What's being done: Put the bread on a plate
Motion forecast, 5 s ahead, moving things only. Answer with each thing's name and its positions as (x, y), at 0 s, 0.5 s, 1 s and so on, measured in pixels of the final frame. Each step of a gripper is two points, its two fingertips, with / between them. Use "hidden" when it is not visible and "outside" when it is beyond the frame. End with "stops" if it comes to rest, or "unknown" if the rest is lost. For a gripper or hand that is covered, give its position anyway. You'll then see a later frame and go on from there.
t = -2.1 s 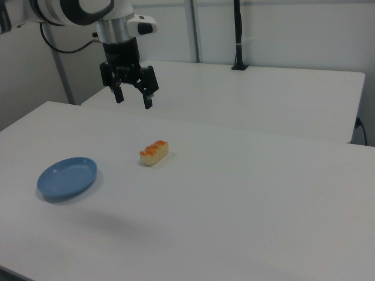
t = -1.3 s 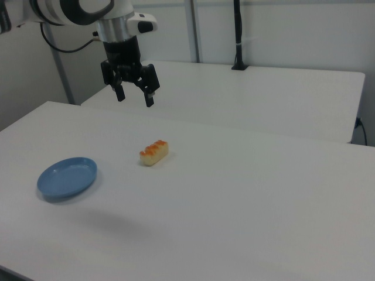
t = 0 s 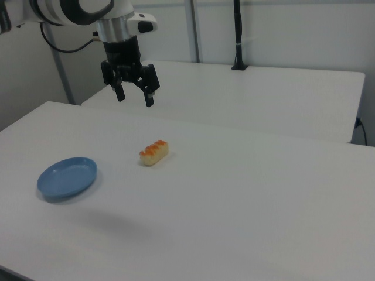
gripper: (151, 105)/(124, 100) (151, 105)/(124, 100) (157, 113)/(133, 107) (156, 123)/(135, 116) (158, 130)/(139, 125) (159, 144)/(142, 139) (157, 152)/(141, 147) (152, 156)/(137, 150) (155, 155)/(139, 150) (156, 156)/(141, 152) (155, 161)/(145, 159)

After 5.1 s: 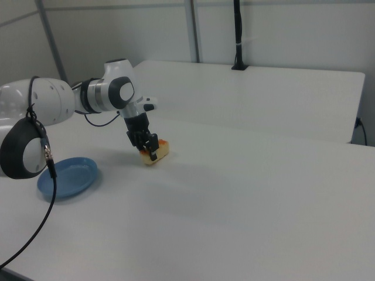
bread loaf with orange top: (155, 152) (133, 141) (110, 130) (87, 143) (69, 158) (68, 164) (68, 171) stops
gripper: (155, 160)/(146, 157) (152, 142)/(145, 140) (113, 132)/(105, 131) (80, 158)/(72, 158) (66, 163)/(58, 162) (64, 162)/(57, 161) (66, 163)/(53, 159) (81, 143)/(67, 139) (124, 96)/(104, 92) (143, 94)/(119, 90) (154, 91)/(130, 87)

